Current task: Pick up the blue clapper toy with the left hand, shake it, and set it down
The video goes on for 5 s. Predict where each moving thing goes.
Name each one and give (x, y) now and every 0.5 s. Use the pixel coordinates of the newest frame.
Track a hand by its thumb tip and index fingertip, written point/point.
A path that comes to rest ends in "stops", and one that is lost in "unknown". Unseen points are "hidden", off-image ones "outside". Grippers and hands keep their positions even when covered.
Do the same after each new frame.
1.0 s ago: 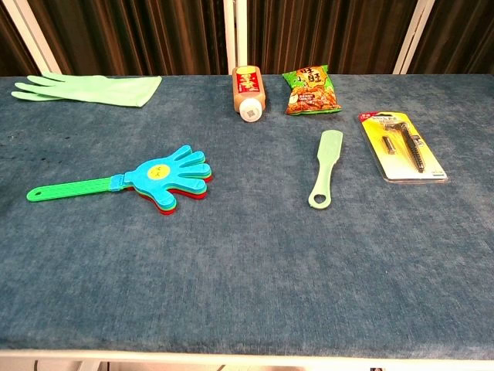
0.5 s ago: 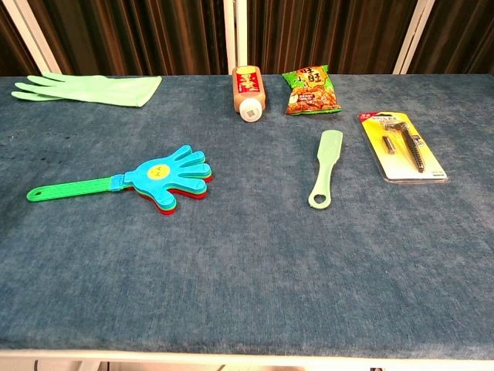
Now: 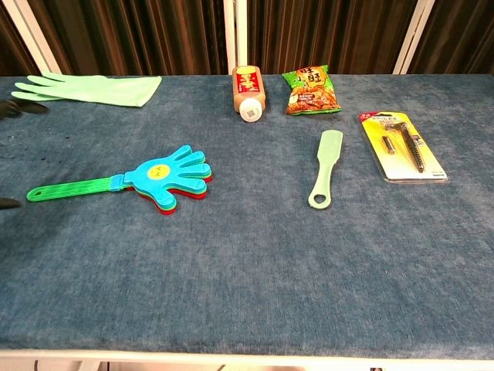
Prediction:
blue hand-shaped clapper toy: (136, 179) (136, 179) (136, 179) (133, 168) (132, 164) (129, 161) (129, 153) (123, 137) (114, 93) (69, 34) (91, 75)
left robot hand: (21, 204)/(49, 110) (87, 207)/(110, 146) (116, 200)/(130, 166) (110, 180)/(121, 158) (109, 174)/(117, 156) (104, 172)/(117, 151) (102, 172)/(109, 144) (102, 167)/(90, 142) (85, 149)/(92, 127) (57, 111)/(75, 92) (52, 126)/(71, 106)

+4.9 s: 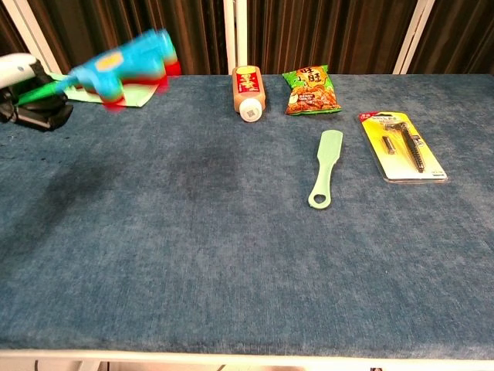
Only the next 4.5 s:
blue hand-shaped clapper toy: (90, 75) (95, 74) hidden hidden (96, 103) (54, 24) (86, 94) (130, 162) (155, 147) (163, 165)
left robot hand: (51, 127)/(70, 107) (56, 122)/(76, 101) (15, 29)/(43, 25) (36, 112)/(59, 103) (53, 142)/(71, 122) (48, 95)/(70, 78) (58, 132)/(82, 120) (77, 170)/(95, 154) (114, 156)/(117, 119) (79, 166)/(103, 95)

